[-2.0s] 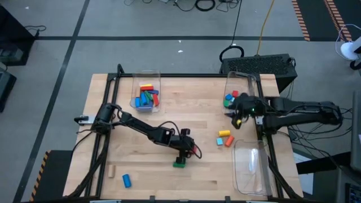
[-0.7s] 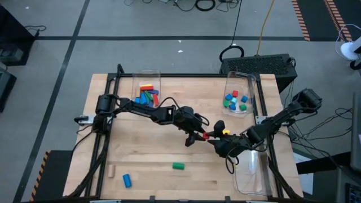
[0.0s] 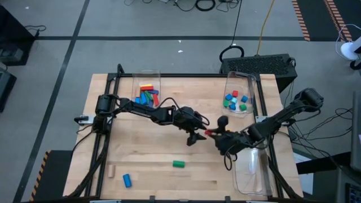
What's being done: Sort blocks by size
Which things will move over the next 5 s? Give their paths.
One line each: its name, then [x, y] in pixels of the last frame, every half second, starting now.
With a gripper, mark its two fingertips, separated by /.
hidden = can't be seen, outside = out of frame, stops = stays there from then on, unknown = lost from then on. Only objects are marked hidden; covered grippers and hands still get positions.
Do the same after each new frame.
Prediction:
red cube: [208, 133] [234, 100] [234, 95] [232, 99] hidden [231, 102] stops
robot's left gripper: [206, 129]/[206, 139] [207, 125]/[206, 136] [211, 131]/[209, 142] [211, 133]/[209, 144] [212, 132]/[211, 143] [216, 133]/[216, 144] [219, 137]/[220, 147] stops
robot's right gripper: [208, 134]/[208, 132] [234, 102]/[236, 100] [239, 98]/[241, 97] [234, 100]/[236, 99] [232, 102]/[237, 99] [234, 104]/[239, 101] [232, 110]/[237, 106] stops

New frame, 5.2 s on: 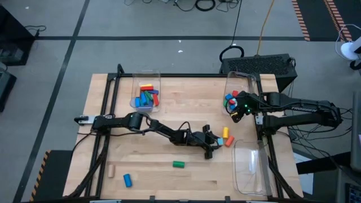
light blue cube: [220, 142] [220, 141] [223, 131] [226, 123] [226, 124] [226, 125] hidden [235, 100] hidden [241, 103] hidden
robot's left gripper: [220, 138]/[221, 146] [220, 138]/[221, 144] [224, 129]/[225, 134] [227, 123]/[227, 128] [227, 125]/[227, 129] [227, 124]/[227, 128] [225, 121]/[225, 129] [225, 132]/[223, 142] [223, 132]/[221, 142] [222, 130]/[220, 140] [221, 125]/[220, 135]
robot's right gripper: [232, 111]/[236, 107] [231, 112]/[236, 108] [230, 127]/[231, 120] [229, 128]/[229, 120] [225, 127]/[225, 122] [225, 126]/[225, 123] [238, 109]/[239, 107] [241, 100]/[243, 98] [239, 98]/[241, 97] [236, 102]/[239, 99] [236, 102]/[243, 97]

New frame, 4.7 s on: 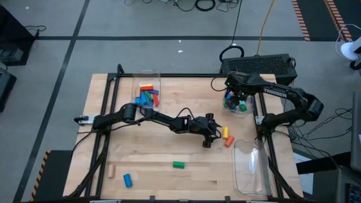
robot's left gripper: [222, 127]/[221, 137] [219, 125]/[219, 135] [207, 116]/[209, 126] [199, 126]/[200, 136] [192, 133]/[193, 143] [162, 138]/[165, 148] [146, 147]/[153, 155] [117, 166]/[126, 171] [109, 171]/[119, 175] [108, 169]/[118, 173] [101, 167]/[111, 171]
robot's right gripper: [235, 101]/[240, 97] [238, 106]/[245, 102] [233, 112]/[238, 108] [225, 126]/[228, 120] [217, 134]/[220, 127] [216, 138]/[220, 130] [216, 138]/[219, 131] [212, 141]/[214, 133] [209, 139]/[212, 131] stops

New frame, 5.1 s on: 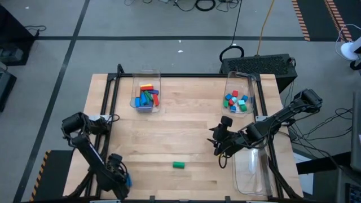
plain wooden cylinder: hidden hidden hidden hidden hidden hidden hidden [180, 121] [191, 125] [199, 128] [208, 130]
robot's left gripper: [101, 168]/[111, 172] [103, 167]/[112, 171] [105, 172]/[112, 176] [111, 171]/[118, 174] [114, 174]/[119, 176] [122, 157]/[126, 160] [150, 135]/[154, 137] [181, 118]/[184, 122] [193, 119]/[195, 124] [196, 122]/[198, 127] [195, 124]/[197, 129]
robot's right gripper: [207, 138]/[209, 130] [209, 141]/[211, 133] [209, 142]/[211, 133] [209, 142]/[211, 134] [209, 142]/[211, 134] [209, 140]/[211, 132] [207, 136]/[209, 128] [198, 138]/[199, 130] [192, 136]/[193, 128] [188, 132]/[189, 125] [190, 132]/[191, 128]

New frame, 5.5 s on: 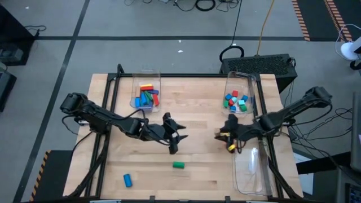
plain wooden cylinder: [217, 133] [232, 142] [236, 149] [247, 161] hidden hidden hidden hidden hidden hidden hidden
blue cylinder: [127, 180] [127, 180] [127, 180] [127, 180] [127, 180] hidden hidden hidden hidden hidden [178, 151]
clear plastic container: [251, 167] [251, 167] [254, 175] [254, 174] [253, 170] [250, 171] stops
robot's left gripper: [187, 127]/[189, 135] [178, 147]/[178, 156] [176, 152]/[176, 160] [163, 157]/[162, 166] [150, 163]/[151, 170] [130, 174]/[136, 178] [120, 182]/[127, 183] [121, 178]/[132, 180] [125, 177]/[133, 178] [143, 164]/[147, 166] [168, 153]/[171, 156]
robot's right gripper: [214, 137]/[215, 132] [230, 144]/[231, 140] [234, 151]/[234, 147] [247, 165]/[248, 161] [249, 165]/[251, 158] [241, 164]/[243, 157] [239, 164]/[241, 157] [239, 164]/[241, 157] [238, 163]/[239, 156] [234, 162]/[235, 155] [219, 162]/[221, 155]

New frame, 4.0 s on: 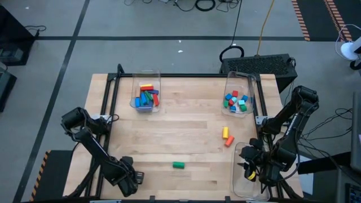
blue cylinder: hidden hidden [178, 151] [186, 147] [191, 146] [194, 147] [197, 149] [204, 153] [216, 156] [228, 156] [238, 164]
robot's left gripper: [125, 177]/[133, 178] [143, 164]/[147, 166] [168, 153]/[171, 156] [190, 142]/[192, 146] [195, 141]/[196, 147] [196, 143]/[197, 149] [196, 143]/[197, 150] [195, 143]/[197, 152] [195, 142]/[197, 151] [194, 143]/[196, 151] [191, 150]/[192, 158]
robot's right gripper: [238, 163]/[239, 156] [234, 162]/[235, 155] [219, 162]/[221, 155] [201, 161]/[203, 153] [194, 151]/[197, 143] [190, 152]/[192, 143] [189, 150]/[190, 145] [195, 155]/[196, 150] [214, 160]/[215, 155] [227, 159]/[228, 155] [240, 169]/[240, 165]

